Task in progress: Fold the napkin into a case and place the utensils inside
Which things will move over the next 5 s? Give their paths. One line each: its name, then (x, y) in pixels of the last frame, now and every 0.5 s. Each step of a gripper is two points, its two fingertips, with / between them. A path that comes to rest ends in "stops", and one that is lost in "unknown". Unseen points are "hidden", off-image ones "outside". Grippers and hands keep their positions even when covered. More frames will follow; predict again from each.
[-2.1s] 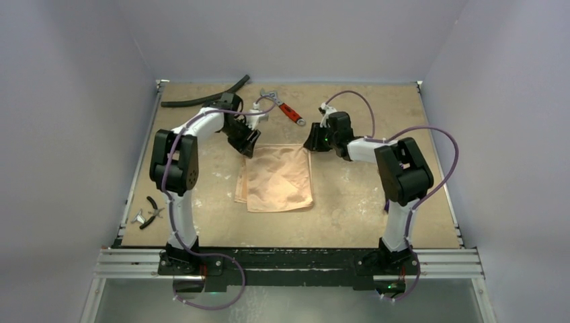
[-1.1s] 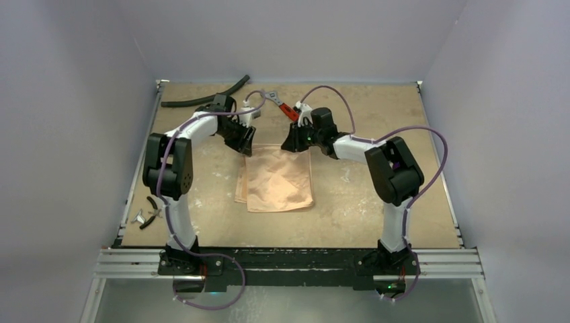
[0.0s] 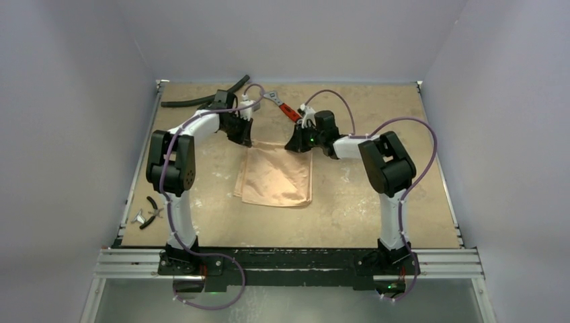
robot's left gripper: (251, 145)/(251, 145) (252, 137)/(253, 137) (248, 134)/(255, 136) (243, 130)/(256, 137) (241, 161)/(246, 174) (249, 139)/(250, 158) (244, 176)/(237, 194) (243, 176)/(239, 185) (245, 176)/(245, 178) (245, 176)/(245, 177) (241, 176)/(241, 177)
robot's right gripper: (286, 147)/(287, 147) (299, 149)/(300, 149) (298, 155)/(301, 155) (286, 178)/(287, 178) (285, 179)/(288, 178) (286, 149)/(304, 140) (304, 137)/(326, 126) (296, 181)/(307, 158) (285, 204)/(290, 181) (277, 203)/(287, 182) (276, 204)/(288, 184)

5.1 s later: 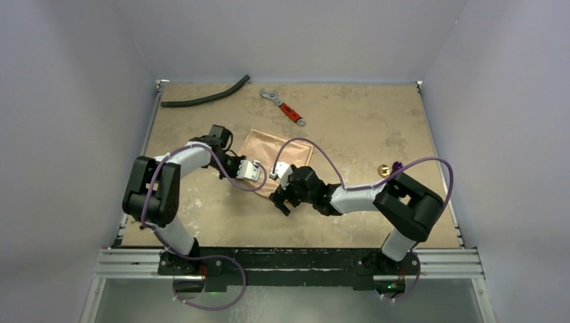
peach cloth napkin: (271, 165) (269, 169) (266, 177) (267, 179) (267, 179) (268, 179) stops
robot's left gripper: (241, 176)/(240, 177) (240, 178)/(239, 179) (233, 193)/(233, 194) (237, 190)/(236, 191) (241, 183)/(241, 184) (244, 182)/(243, 183) (250, 176)/(250, 176) (253, 157)/(255, 168) (275, 158)/(276, 166) (273, 162)/(274, 167) (272, 161)/(273, 168)
robot's right gripper: (276, 204)/(288, 184) (275, 196)/(280, 190) (275, 206)/(275, 206) (279, 206)/(279, 206) (280, 207)/(281, 205) (279, 204)/(284, 199) (284, 200)/(284, 200) (289, 195)/(289, 195) (290, 193)/(290, 193) (292, 188)/(292, 188) (294, 184)/(294, 184)

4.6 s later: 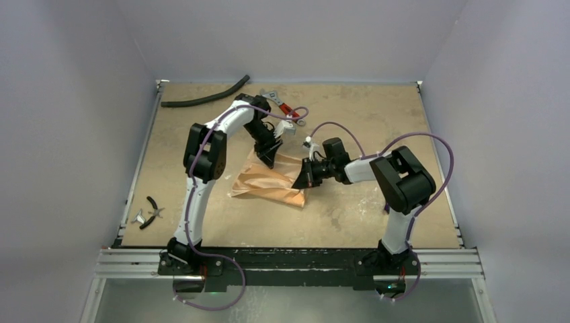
peach cloth napkin: (272, 178) (272, 177) (272, 176) (273, 176) (273, 176) (273, 175) (276, 174) (279, 173) (281, 171) (284, 170) (287, 170)
robot's left gripper: (273, 163)/(273, 168) (271, 161)/(273, 168) (268, 158)/(268, 166) (243, 192)/(242, 200) (253, 183)/(253, 192) (252, 184)/(252, 185) (258, 173)/(258, 173) (263, 172)/(263, 172) stops
robot's right gripper: (292, 187)/(292, 187) (294, 184)/(294, 184) (294, 184)/(294, 184) (294, 184)/(294, 184) (294, 184)/(294, 184) (295, 184)/(295, 184) (295, 184)/(295, 184) (294, 184)/(295, 184) (291, 184)/(300, 183) (305, 174)/(310, 174) (313, 152)/(315, 153)

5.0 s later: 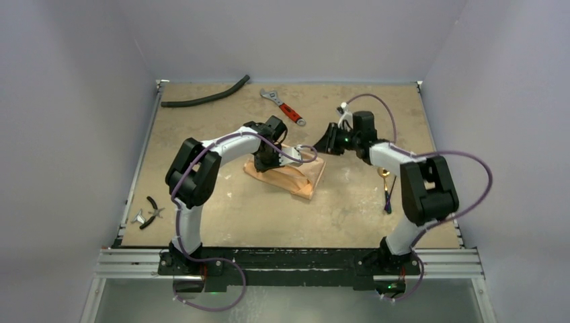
robot's left gripper: (264, 171)/(264, 172) (265, 170)/(265, 171) (275, 164)/(275, 165) (277, 161)/(277, 162) (278, 163)/(278, 164) (281, 157)/(281, 164) (279, 140)/(282, 151) (265, 149)/(268, 156) (265, 162)/(267, 169) (264, 159)/(267, 166) (261, 151)/(265, 160)
robot's right gripper: (311, 149)/(314, 150) (286, 148)/(287, 149) (285, 151)/(285, 151) (284, 154)/(284, 154) (288, 145)/(293, 146) (307, 155)/(309, 155) (309, 154)/(311, 154) (298, 162)/(299, 162) (299, 184)/(300, 184) (300, 182)/(302, 182) (312, 138)/(319, 138)

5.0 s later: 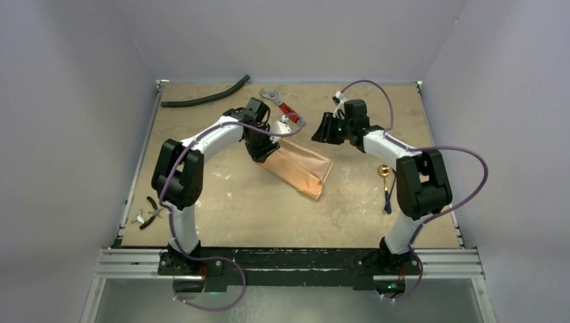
peach cloth napkin: (297, 168) (293, 171) (290, 174) (288, 177) stops
robot's left gripper: (260, 153)/(264, 162) (258, 163)/(261, 170) (281, 137)/(285, 143) (282, 126)/(289, 138) (257, 141)/(265, 162) (267, 178)/(265, 195) (269, 181)/(265, 197) (267, 188)/(266, 192) (274, 184)/(273, 184) (275, 195)/(274, 196) (270, 198)/(267, 203)
robot's right gripper: (312, 139)/(319, 139) (322, 164)/(327, 165) (303, 195)/(307, 196) (294, 180)/(300, 179) (293, 181)/(295, 181) (292, 195)/(293, 195) (290, 194)/(290, 194) (290, 197)/(290, 197) (289, 198)/(289, 198) (289, 198)/(289, 198) (293, 179)/(294, 179)

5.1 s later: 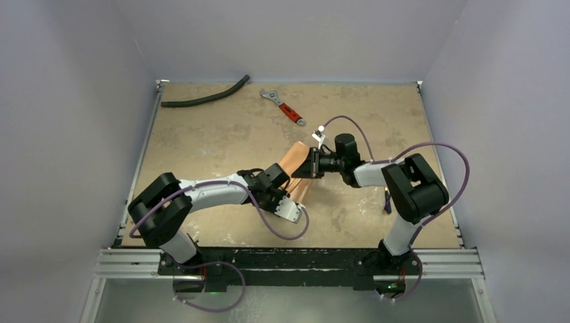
robot's left gripper: (271, 196)/(267, 203) (278, 195)/(275, 203) (282, 188)/(282, 190) (279, 197)/(279, 200) (280, 203)/(279, 205) (277, 204)/(277, 205) (266, 195)/(265, 196) (259, 180)/(259, 181) (265, 157)/(263, 171) (265, 151)/(271, 164) (260, 168)/(262, 173)
robot's right gripper: (291, 175)/(292, 175) (287, 178)/(287, 178) (288, 178)/(288, 178) (287, 171)/(287, 171) (291, 166)/(291, 166) (297, 160)/(297, 160) (305, 168)/(305, 168) (316, 185)/(316, 185) (304, 161)/(304, 161) (295, 169)/(295, 169) (297, 178)/(297, 178)

